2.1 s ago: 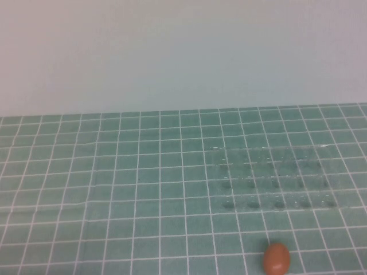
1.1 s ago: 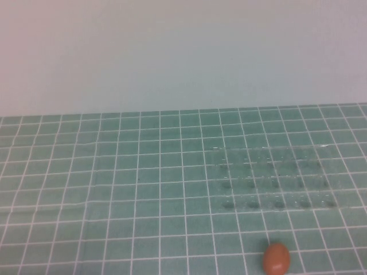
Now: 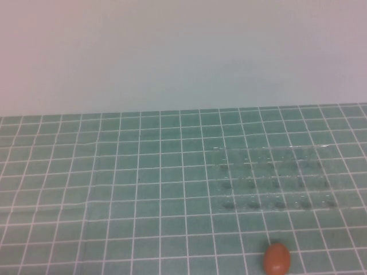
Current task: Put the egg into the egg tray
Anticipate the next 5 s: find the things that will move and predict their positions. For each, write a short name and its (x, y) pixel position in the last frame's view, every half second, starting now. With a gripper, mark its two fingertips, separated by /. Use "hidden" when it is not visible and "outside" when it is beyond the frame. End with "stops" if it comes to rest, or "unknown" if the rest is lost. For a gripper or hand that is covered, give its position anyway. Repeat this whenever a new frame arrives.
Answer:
brown egg: (276, 260) (276, 260) (276, 260) (276, 260) (276, 260) (276, 260) (276, 260) (276, 260) (276, 260) (277, 260) (271, 240)
robot's right gripper: outside outside outside outside outside outside (359, 219)/(359, 219) (299, 236)/(309, 236) (264, 255)/(297, 260) (260, 253)/(292, 257) (265, 248)/(286, 245)

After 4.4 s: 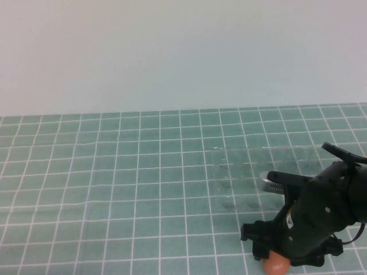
brown egg: (276, 260) (275, 251) (253, 199) (236, 155) (249, 149) (244, 168) (235, 180) (230, 186) (231, 191) (235, 192) (238, 193)
clear plastic egg tray: (276, 178) (276, 178) (276, 178) (276, 178) (276, 178) (276, 178) (276, 178) (276, 178) (278, 177) (281, 175) (284, 174)
robot's right gripper: (260, 252)/(291, 258) (267, 251)/(289, 250) (243, 201)/(261, 194) (224, 157)/(240, 147) (236, 146)/(253, 135) (227, 168)/(243, 154) (224, 187)/(238, 173) (216, 193)/(229, 178) (217, 198)/(230, 183) (218, 199)/(235, 181) (212, 189)/(240, 160)

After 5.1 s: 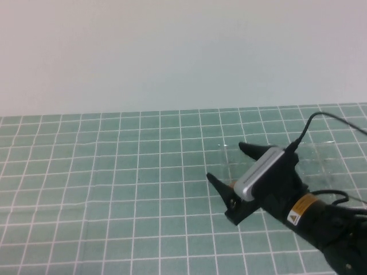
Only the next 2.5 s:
robot's right gripper: (212, 176)/(241, 148) (258, 165)/(294, 132) (320, 148)/outside outside outside outside

